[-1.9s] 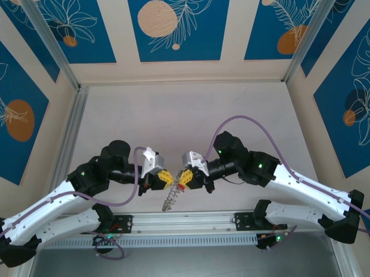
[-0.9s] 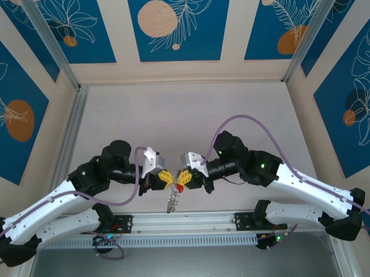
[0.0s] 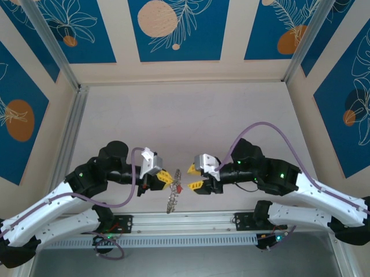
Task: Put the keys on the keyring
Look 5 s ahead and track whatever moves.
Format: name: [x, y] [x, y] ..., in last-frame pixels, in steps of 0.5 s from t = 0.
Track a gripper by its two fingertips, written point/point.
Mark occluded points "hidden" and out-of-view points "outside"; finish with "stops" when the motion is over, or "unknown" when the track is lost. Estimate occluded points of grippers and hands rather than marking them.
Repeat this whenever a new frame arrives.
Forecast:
metal disc with keyrings: [174, 191] [176, 194] [173, 193] [175, 191] [176, 190] [174, 187] [178, 184] [181, 180] [183, 178] stops
robot's left gripper: [173, 182]/[173, 182] [173, 184]/[173, 184] [173, 182]/[173, 182] [175, 179]/[175, 179] [175, 179]/[175, 179] [177, 178]/[177, 178] [174, 165]/[176, 177] [173, 161]/[176, 172] [180, 160]/[182, 169] [182, 162]/[183, 169] [183, 167]/[183, 167]
robot's right gripper: [188, 185]/[188, 174] [177, 180]/[177, 170] [177, 182]/[177, 173] [180, 185]/[180, 176] [179, 180]/[179, 174] [179, 178]/[179, 178] [186, 166]/[186, 165] [189, 169]/[189, 169] [186, 170]/[186, 170] stops

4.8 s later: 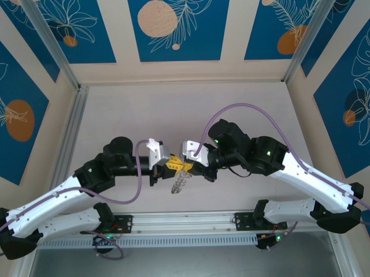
key with red tag: hidden hidden hidden hidden hidden hidden hidden hidden [183, 159] [188, 173] [190, 180]

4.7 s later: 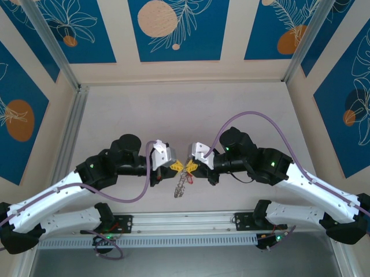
metal disc with keyrings: [183, 178] [184, 179] [184, 181] [185, 181] [186, 181] [184, 181] [183, 180] [182, 177] [181, 182] [179, 188] [193, 167]
red-headed key: [188, 175] [188, 177] [188, 178] [188, 179] [189, 180] [189, 179] [186, 179] [186, 179] [188, 180] [189, 181] [196, 167]
key with red tag: [190, 178] [190, 181] [190, 183] [189, 184] [188, 182] [187, 181] [183, 182] [184, 181] [185, 187] [186, 193] [201, 173]
robot's left gripper: [183, 168]/[183, 168] [181, 165]/[181, 165] [182, 167]/[182, 167] [181, 168]/[181, 168] [184, 170]/[184, 170] [184, 170]/[184, 170] [185, 168]/[185, 168] [186, 167]/[186, 167] [187, 170]/[187, 170] [187, 170]/[187, 170] [175, 153]/[179, 168]
robot's right gripper: [187, 169]/[187, 169] [186, 168]/[186, 167] [187, 173]/[188, 168] [189, 176]/[189, 170] [190, 176]/[190, 171] [189, 175]/[189, 172] [190, 177]/[190, 174] [187, 177]/[188, 173] [190, 174]/[191, 166] [186, 172]/[186, 170] [192, 159]/[193, 158]

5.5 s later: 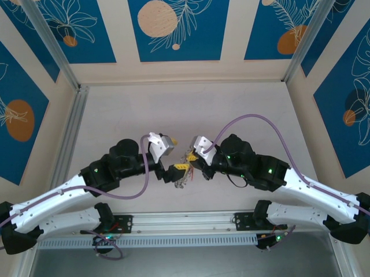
metal disc with keyrings: [185, 168] [185, 167] [188, 169] [189, 173] [186, 178] [186, 179] [188, 178] [187, 182] [186, 186] [186, 183] [188, 183]
red-headed key: [191, 166] [190, 166] [193, 168] [193, 171] [190, 174] [190, 176] [191, 177] [191, 179] [190, 180] [187, 180] [191, 180]
key with red tag: [192, 173] [188, 170] [195, 171] [194, 174] [188, 177] [187, 179] stops
robot's left gripper: [177, 144]/[189, 165] [175, 143]/[186, 159] [173, 145]/[183, 158] [179, 163]/[182, 168] [179, 163]/[180, 170] [184, 165]/[185, 168] [184, 167]/[184, 167] [184, 170]/[184, 170] stops
robot's right gripper: [188, 157]/[189, 157] [188, 159]/[188, 158] [190, 162]/[190, 162] [191, 164]/[191, 163] [188, 168]/[189, 167] [186, 170]/[186, 170] [186, 170]/[186, 170] [186, 173]/[187, 168] [188, 174]/[189, 167] [188, 174]/[188, 171] [188, 174]/[188, 173]

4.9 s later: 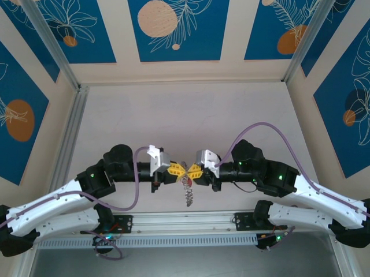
metal disc with keyrings: [187, 184] [191, 178] [187, 172] [185, 171] [184, 179] [185, 182] [188, 179] [190, 179] [189, 184] [187, 188] [183, 192]
red-headed key: [190, 182] [193, 174] [192, 168] [190, 168] [187, 177] [190, 178] [191, 178] [192, 180] [192, 181] [190, 182] [187, 184]
key with red tag: [186, 182] [187, 179] [187, 173] [187, 172] [185, 178] [192, 182] [190, 180] [196, 183] [192, 183] [188, 184] [186, 188]
robot's left gripper: [185, 172]/[185, 172] [185, 166]/[185, 169] [174, 164]/[176, 172] [178, 159]/[180, 168] [184, 159]/[185, 167] [186, 162]/[186, 168] [184, 168]/[184, 170] [185, 172]/[185, 172] [183, 177]/[183, 177] stops
robot's right gripper: [188, 175]/[188, 172] [193, 168]/[193, 167] [194, 161]/[194, 161] [191, 160]/[192, 160] [188, 168]/[188, 168] [190, 171]/[190, 170] [190, 170]/[190, 170] [190, 172]/[190, 171] [188, 176]/[189, 172] [190, 176]/[190, 170] [193, 177]/[194, 170]

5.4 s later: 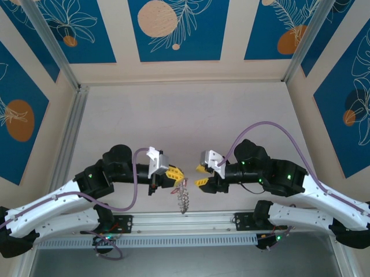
metal disc with keyrings: [183, 193] [186, 205] [198, 205] [201, 204] [201, 204] [201, 204] [200, 202] [199, 198] [198, 195] [203, 181] [193, 174]
red-headed key: [184, 183] [183, 201] [206, 204] [209, 205] [209, 205] [209, 205] [205, 201] [199, 196] [193, 190] [200, 177] [199, 172]
key with red tag: [176, 190] [191, 195] hidden hidden hidden hidden hidden hidden hidden [216, 186] hidden
robot's left gripper: [183, 177]/[183, 177] [183, 176]/[183, 176] [179, 167]/[179, 167] [177, 168]/[177, 168] [175, 169]/[175, 169] [174, 166]/[174, 166] [174, 166]/[174, 166] [173, 165]/[173, 165] [173, 165]/[173, 165] [172, 165]/[172, 166] [176, 166]/[184, 183]
robot's right gripper: [195, 182]/[197, 170] [191, 183]/[192, 169] [197, 180]/[204, 169] [212, 189]/[226, 189] [210, 191]/[220, 190] [212, 194]/[220, 192] [212, 193]/[217, 192] [212, 195]/[217, 194] [216, 195]/[216, 195] [203, 171]/[204, 171] [198, 162]/[198, 162]

